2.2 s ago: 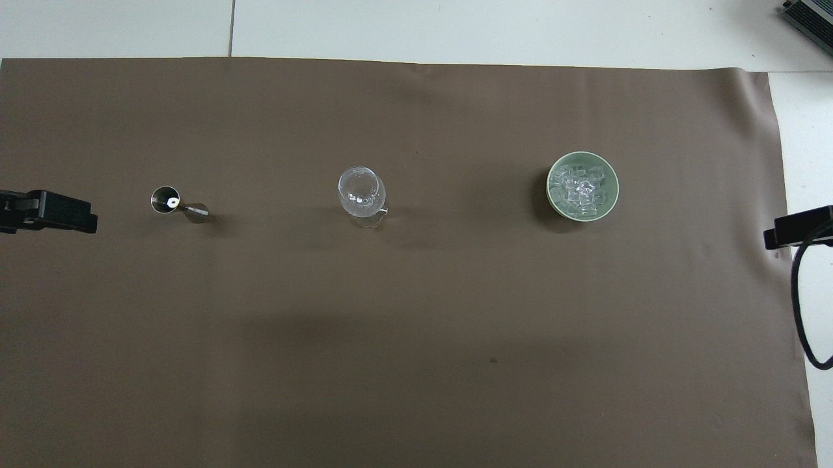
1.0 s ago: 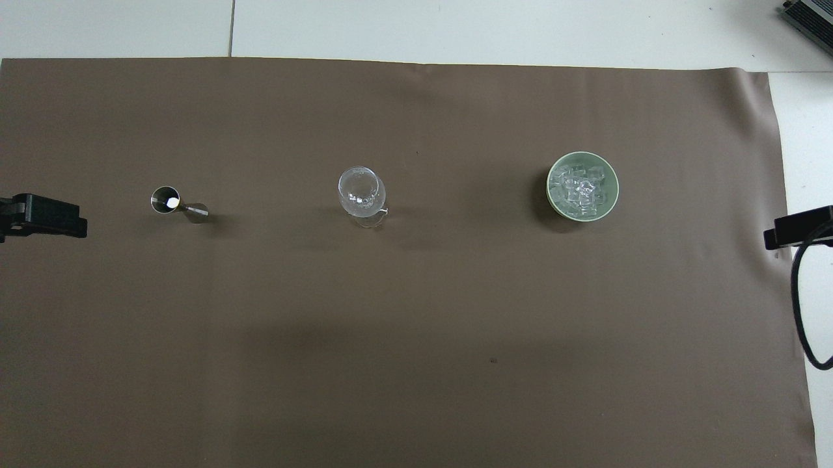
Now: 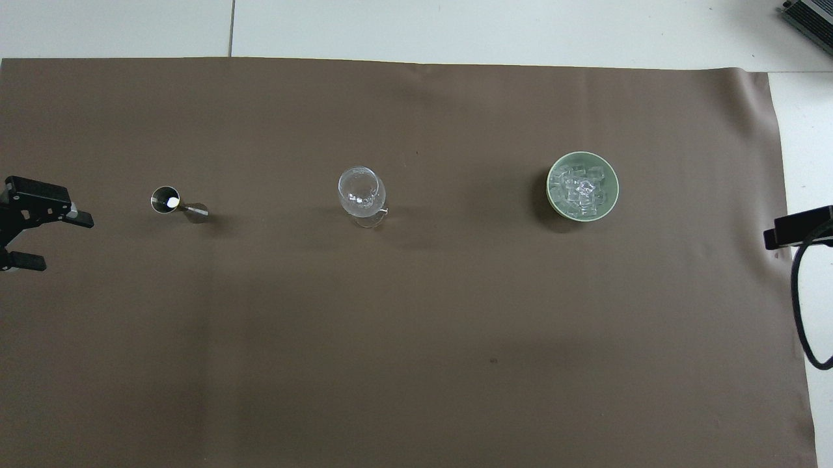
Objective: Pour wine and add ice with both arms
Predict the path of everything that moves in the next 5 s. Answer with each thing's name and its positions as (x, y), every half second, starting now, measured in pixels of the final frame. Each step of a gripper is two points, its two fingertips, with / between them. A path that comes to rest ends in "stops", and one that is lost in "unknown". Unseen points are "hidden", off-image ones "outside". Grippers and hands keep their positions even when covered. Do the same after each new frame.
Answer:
robot's left gripper: (87, 222)/(42, 262) (97, 196)/(70, 251) (111, 188)/(93, 246) (118, 189)/(111, 246) (118, 189)/(118, 244) (129, 187)/(137, 237) (146, 194)/(154, 240) (159, 195)/(168, 239) (166, 193)/(177, 236) (173, 194)/(185, 237) (179, 193)/(191, 236)

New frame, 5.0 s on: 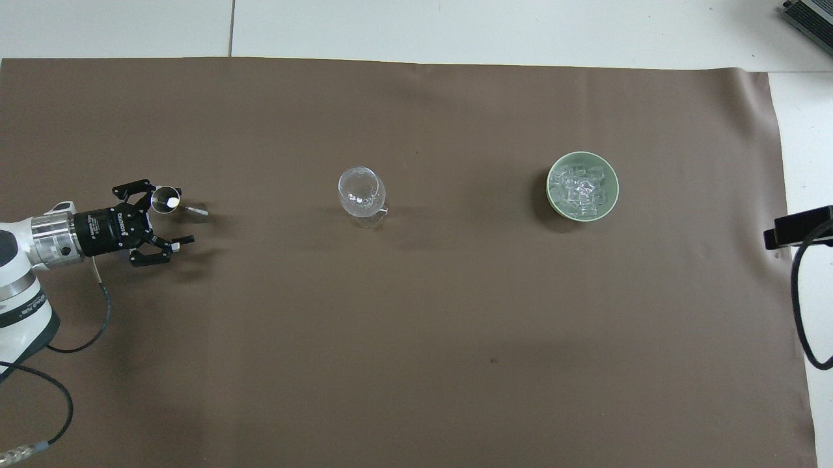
steel jigger: (180, 205) (180, 205) (180, 205) (180, 205) (180, 207) (181, 210) (182, 212) (188, 209) (200, 195) (212, 178) (221, 172)
robot's left gripper: (179, 194)/(191, 236) (182, 193)/(194, 234) (186, 196)/(196, 231) (188, 198)/(196, 227) (189, 201)/(195, 224) (190, 204)/(195, 220) (192, 207)/(195, 216) (194, 204)/(197, 214) (215, 189)/(218, 200) (227, 174)/(230, 185) (234, 168)/(236, 179)

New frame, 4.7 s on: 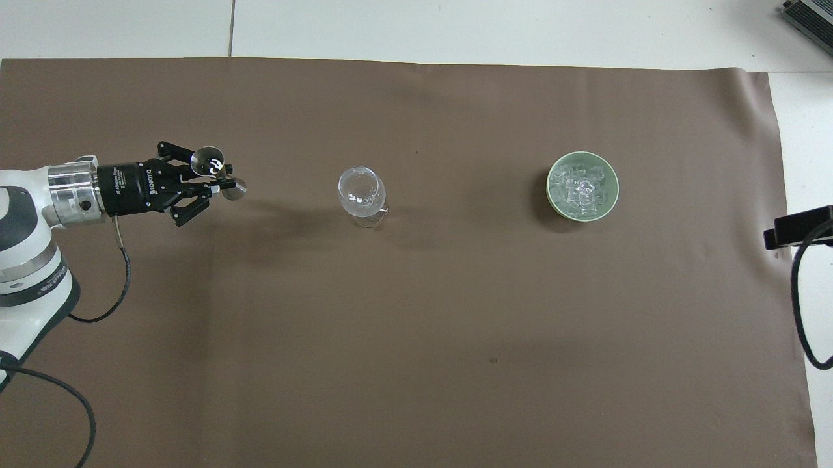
steel jigger: (219, 174) (224, 171) (236, 166) (256, 170) (259, 173) (262, 176) (270, 178) (284, 177) (307, 174) (315, 171) (322, 166)
robot's left gripper: (230, 170)/(233, 181) (235, 167)/(238, 178) (244, 161)/(246, 173) (267, 165)/(269, 178) (269, 169)/(271, 181) (272, 172)/(274, 185) (277, 174)/(278, 186) (294, 173)/(295, 186) (315, 170)/(316, 183) (322, 168)/(324, 180) (327, 160)/(329, 173)

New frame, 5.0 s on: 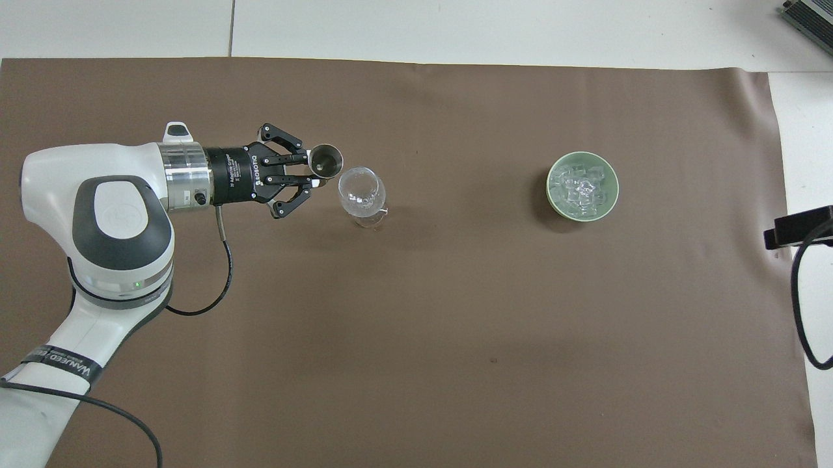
steel jigger: (323, 165) (325, 163) (329, 160) (331, 157) (331, 155) (338, 155) stops
robot's left gripper: (327, 160)/(329, 172) (328, 155)/(330, 168) (329, 150)/(331, 163) (330, 145)/(332, 158) (331, 141)/(333, 154) (337, 140)/(338, 153) stops

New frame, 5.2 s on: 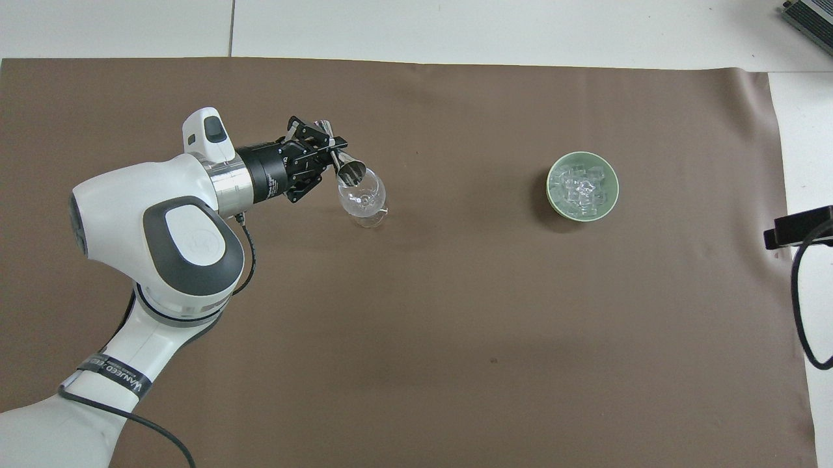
steel jigger: (342, 156) (339, 155) (337, 153) (334, 150) (332, 144) (329, 140) (326, 139) stops
robot's left gripper: (341, 140)/(339, 151) (340, 140)/(337, 150) (337, 138)/(334, 149) (335, 136)/(333, 146) (333, 132)/(331, 142) (332, 127)/(329, 137) (328, 126)/(325, 136) stops

